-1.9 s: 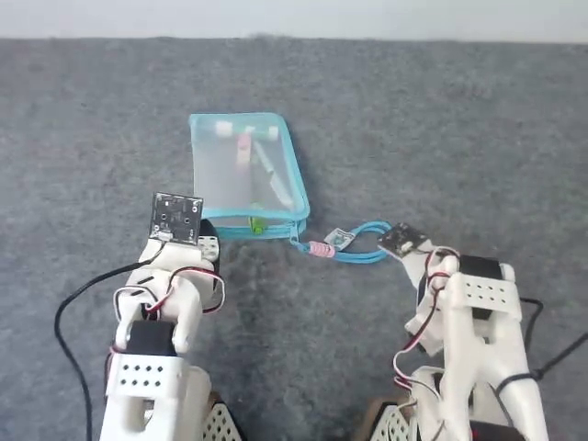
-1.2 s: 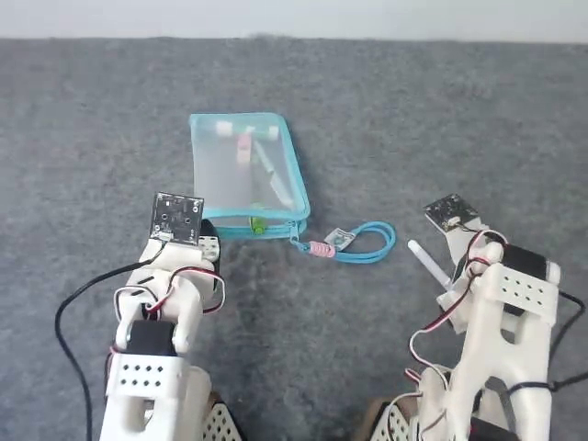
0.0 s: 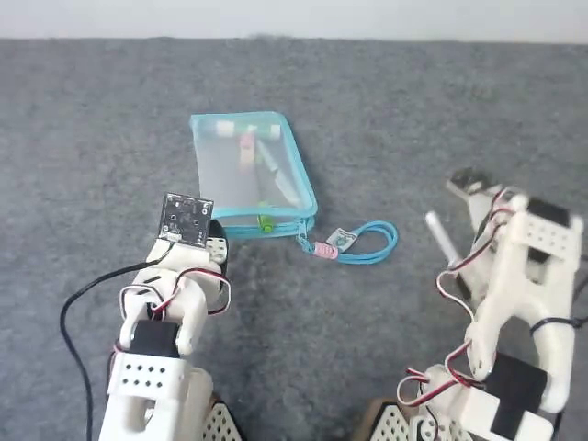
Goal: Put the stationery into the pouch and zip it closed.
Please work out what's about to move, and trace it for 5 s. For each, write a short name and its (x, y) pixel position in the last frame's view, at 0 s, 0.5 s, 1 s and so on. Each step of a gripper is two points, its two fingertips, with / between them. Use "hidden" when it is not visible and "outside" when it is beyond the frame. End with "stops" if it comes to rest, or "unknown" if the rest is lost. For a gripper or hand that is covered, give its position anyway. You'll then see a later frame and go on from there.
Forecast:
translucent pouch with blue zipper: (252, 175) (253, 175) (256, 175) (259, 175) stops
white pen: (450, 254) (340, 248) (308, 252) (296, 257) hidden hidden (282, 202) stops
left gripper: (208, 218)/(214, 220) (212, 218)/(219, 220) (218, 219)/(224, 222) (223, 221)/(230, 224) (243, 228)/(250, 232) stops
right gripper: (460, 280)/(471, 274) (362, 276)/(371, 267) (319, 267)/(328, 259) (290, 258)/(300, 250) (274, 228)/(285, 220) (265, 209)/(286, 196) (292, 214)/(320, 195) (321, 251)/(348, 232) (321, 264)/(347, 245) (319, 260)/(343, 241) (318, 253)/(339, 237)

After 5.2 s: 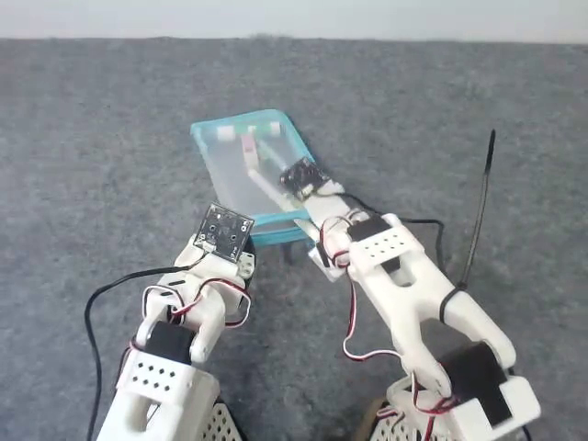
translucent pouch with blue zipper: (263, 178) (264, 178) (266, 178) (266, 178) (266, 178) (266, 178) (266, 178) (266, 178) (275, 178) (298, 177) (298, 186)
white pen: (282, 204) (279, 209) (284, 206) (284, 206) (284, 206) (284, 206) (284, 206) (281, 205) (276, 193) (272, 168) (265, 174)
left gripper: (243, 228)/(250, 232) (243, 228)/(250, 232) (243, 228)/(250, 232) (243, 228)/(250, 232) (243, 228)/(250, 232) (243, 228)/(250, 232) (243, 228)/(250, 232) (243, 228)/(250, 232) (239, 225)/(245, 229) (228, 220)/(234, 222) (247, 232)/(254, 236)
right gripper: (317, 248)/(336, 234) (337, 229)/(353, 219) (354, 229)/(367, 220) (361, 229)/(375, 220) (365, 232)/(376, 226) (397, 226)/(409, 221) (382, 234)/(401, 224) (326, 243)/(350, 226) (319, 226)/(336, 214) (324, 216)/(334, 209) (342, 239)/(353, 232)

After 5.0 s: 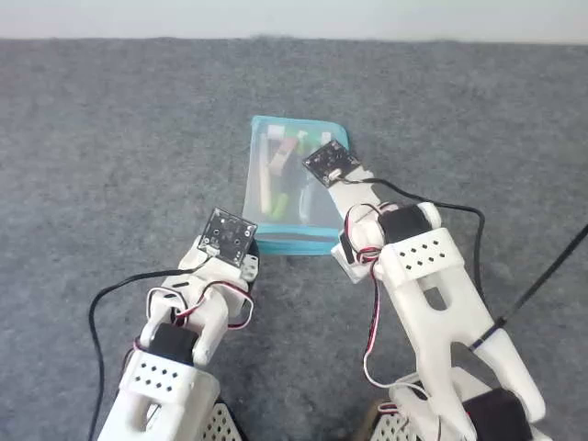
translucent pouch with blue zipper: (298, 186) (308, 195) (313, 199) (314, 199) (312, 198) (305, 191) (296, 185) (292, 183) (289, 183) (289, 183) (295, 186)
white pen: (265, 174) (279, 176) (286, 177) (286, 178) (283, 177) (273, 174) (264, 170) (262, 167) stops
right gripper: (342, 239)/(353, 232) (333, 266)/(350, 253) (334, 281)/(358, 258) (341, 283)/(374, 243) (338, 279)/(372, 217) (332, 262)/(365, 207) (327, 240)/(351, 204) (326, 236)/(343, 209) (325, 245)/(347, 207) (325, 254)/(351, 203) (335, 268)/(354, 211)

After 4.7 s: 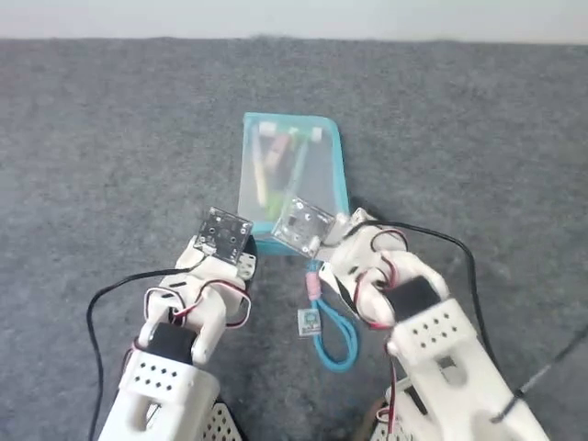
translucent pouch with blue zipper: (293, 186) (296, 186) (296, 186) (291, 185) (284, 180) (278, 177) (267, 179) (265, 180) (264, 187) (261, 192) (263, 193)
white pen: (258, 166) (260, 167) (260, 167) (257, 166) (252, 165) (248, 163) (233, 173) (230, 175) (229, 184) stops
left gripper: (244, 231)/(251, 234) (248, 232)/(254, 236) (248, 232)/(254, 236) (248, 232)/(254, 236) (247, 231)/(253, 235) (237, 224)/(260, 229) (216, 218)/(261, 225) (258, 249)/(306, 273) (260, 245)/(303, 269) (193, 223)/(236, 226) (176, 218)/(218, 216)
right gripper: (331, 259)/(356, 198) (337, 274)/(353, 219) (331, 277)/(338, 217) (325, 258)/(339, 209) (322, 238)/(334, 212) (322, 226)/(330, 216) (327, 220)/(336, 213) (329, 218)/(337, 212) (321, 230)/(330, 224) (312, 249)/(322, 242) (321, 249)/(331, 244)

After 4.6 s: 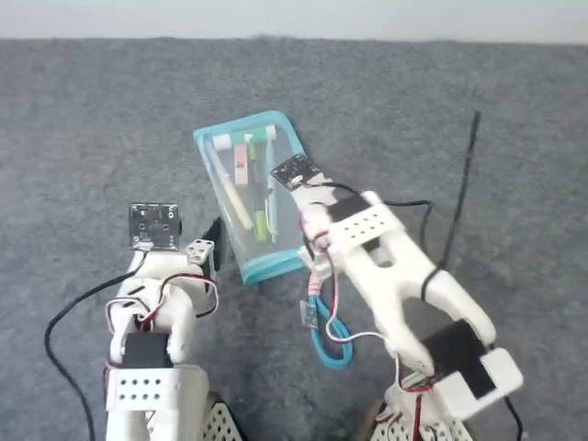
translucent pouch with blue zipper: (261, 193) (264, 193) (267, 192) (270, 192) (270, 186) (267, 186) (268, 190) (275, 195) (296, 202) (312, 207) (312, 206)
white pen: (229, 187) (231, 187) (232, 187) (234, 186) (231, 183) (225, 180) (227, 182) (237, 185) (260, 189) (278, 192) (278, 190)
left gripper: (176, 219)/(220, 217) (176, 218)/(218, 216) (175, 217)/(217, 214) (175, 217)/(215, 213) (238, 230)/(275, 246) (230, 228)/(266, 239) (231, 229)/(266, 240) (233, 232)/(264, 242) (238, 238)/(256, 245) (242, 243)/(250, 247) (242, 243)/(249, 247)
right gripper: (311, 253)/(321, 246) (323, 249)/(334, 243) (336, 245)/(347, 239) (348, 241)/(360, 236) (359, 238)/(378, 230) (355, 239)/(366, 232) (356, 246)/(366, 238) (337, 263)/(347, 255) (312, 281)/(321, 272) (297, 300)/(307, 284) (319, 311)/(336, 267)

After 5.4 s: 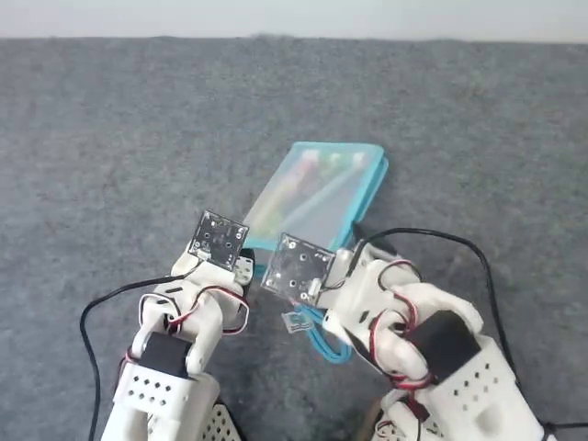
translucent pouch with blue zipper: (312, 206) (312, 206) (317, 209) (310, 196) (323, 172) (329, 186) (321, 199) (321, 198) (328, 196) (337, 193) (357, 188)
white pen: (278, 190) (278, 190) (285, 192) (274, 183) (300, 151) (308, 160) (306, 174) (303, 174) (308, 171) (315, 168) (330, 167)
left gripper: (242, 243)/(249, 247) (242, 247)/(249, 251) (241, 245)/(248, 249) (229, 231)/(260, 240) (213, 218)/(254, 219) (256, 235)/(308, 253) (257, 235)/(300, 250) (254, 237)/(263, 241) (248, 234)/(256, 238) (244, 231)/(251, 235) (246, 229)/(253, 233)
right gripper: (336, 299)/(354, 222) (314, 277)/(336, 197) (314, 266)/(341, 220) (319, 242)/(331, 228) (322, 214)/(331, 207) (326, 231)/(335, 223) (319, 251)/(328, 243) (320, 251)/(329, 243) (333, 247)/(343, 239) (351, 241)/(361, 234) (384, 230)/(394, 224)

